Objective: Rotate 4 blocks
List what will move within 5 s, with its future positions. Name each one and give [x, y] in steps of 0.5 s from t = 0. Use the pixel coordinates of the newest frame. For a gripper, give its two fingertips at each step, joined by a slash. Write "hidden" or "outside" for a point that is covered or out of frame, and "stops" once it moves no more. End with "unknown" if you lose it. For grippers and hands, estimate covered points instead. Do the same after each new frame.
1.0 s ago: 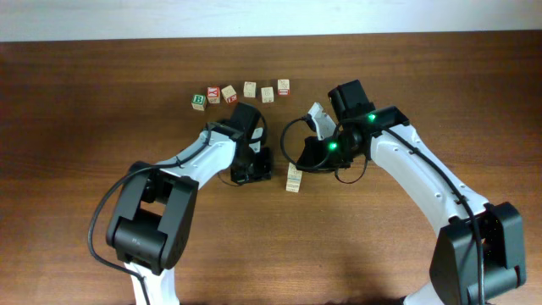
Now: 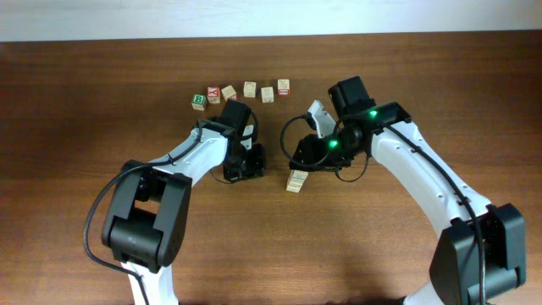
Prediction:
left gripper: [261, 173]/[259, 160] [261, 173]/[259, 160] [261, 173]/[259, 160] [261, 173]/[259, 160] [252, 164]/[247, 150] [221, 144]/[204, 129] [201, 168]/[176, 150] [194, 175]/[167, 157] stops
right gripper: [294, 168]/[299, 164] [291, 167]/[296, 163] [289, 165]/[294, 161] [287, 163]/[292, 159] [295, 159]/[300, 152] [333, 176]/[338, 159] [392, 238]/[400, 215] [408, 246]/[411, 210] [399, 218]/[410, 181] [383, 179]/[434, 176] [382, 183]/[431, 182]

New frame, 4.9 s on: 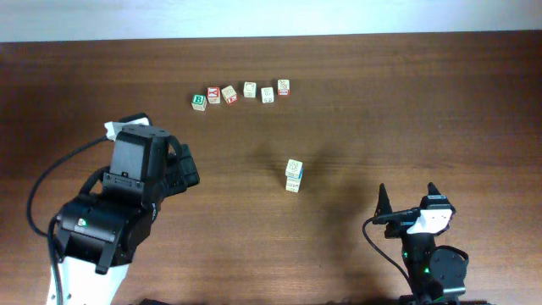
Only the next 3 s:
left gripper: [194, 175]/[167, 157] [194, 175]/[167, 157] [194, 175]/[167, 157] [177, 169]/[124, 180] [180, 176]/[129, 184] [184, 183]/[134, 188] [186, 188]/[137, 191]

